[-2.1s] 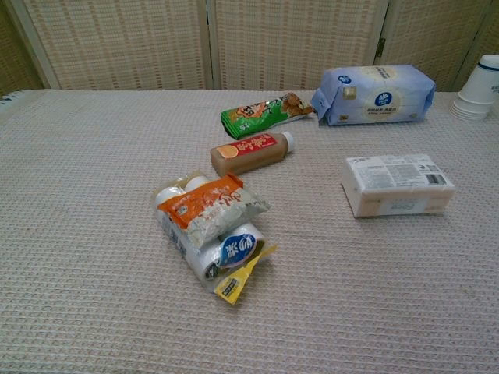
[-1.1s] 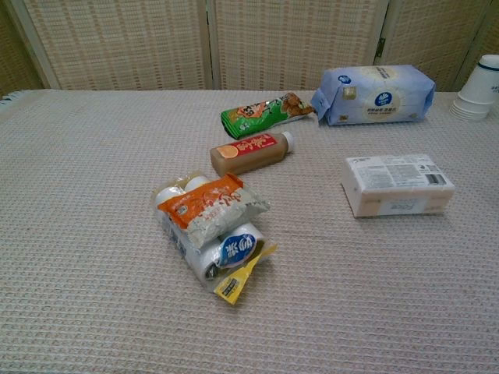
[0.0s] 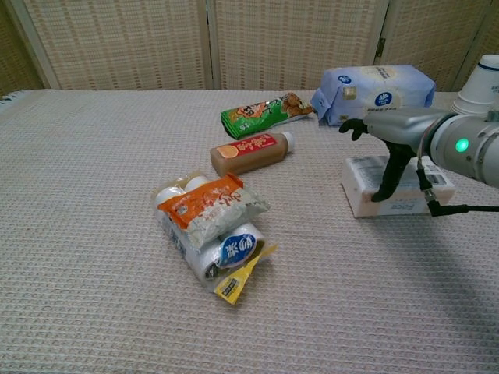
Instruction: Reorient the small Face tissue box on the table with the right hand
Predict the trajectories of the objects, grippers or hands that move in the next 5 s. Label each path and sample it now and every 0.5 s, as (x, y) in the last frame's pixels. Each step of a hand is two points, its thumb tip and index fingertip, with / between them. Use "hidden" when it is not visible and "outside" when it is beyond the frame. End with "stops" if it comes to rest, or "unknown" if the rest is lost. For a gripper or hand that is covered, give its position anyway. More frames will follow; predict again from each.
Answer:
peach Face tissue pack: (397, 185) (397, 185) (402, 192) (383, 172) (375, 133) (413, 132) (395, 162) (393, 170) (400, 172) (405, 171) (405, 171)
right robot hand: (373, 199)/(340, 131) (377, 213)/(347, 154) (373, 221)/(353, 168) (356, 195)/(345, 139) (358, 131)/(370, 81) (412, 125)/(417, 79) (394, 154)/(402, 113) (390, 166)/(398, 122) (399, 173)/(394, 112) (412, 173)/(398, 115) (434, 151)/(415, 79)

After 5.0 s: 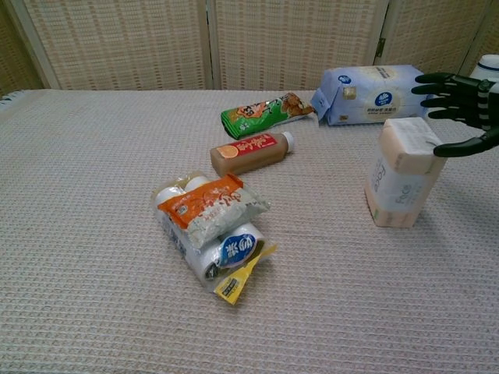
peach Face tissue pack: (405, 171) (405, 171) (405, 171) (405, 171) (405, 171) (405, 171) (405, 171) (405, 171) (405, 171) (403, 167) (384, 143)
right robot hand: (434, 151)/(415, 79) (435, 123)/(405, 39) (434, 134)/(393, 70) (439, 156)/(387, 100) (437, 164)/(390, 109) (431, 168)/(387, 113) (428, 165)/(386, 108) (426, 161)/(391, 113) (425, 159)/(395, 118) (420, 155)/(395, 116) (407, 132)/(387, 92)

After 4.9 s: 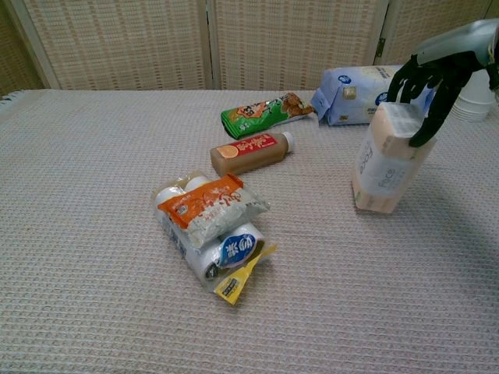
peach Face tissue pack: (391, 157) (352, 89) (401, 117) (388, 165) (381, 175) (393, 189) (397, 190) (400, 185) stops
right robot hand: (411, 145)/(388, 104) (394, 79)/(382, 42) (447, 118)/(435, 79) (432, 165)/(414, 125) (425, 173)/(406, 135) (440, 199)/(419, 156) (444, 202)/(421, 157) (451, 195)/(426, 145) (468, 178)/(438, 111) (496, 122)/(471, 29) outside

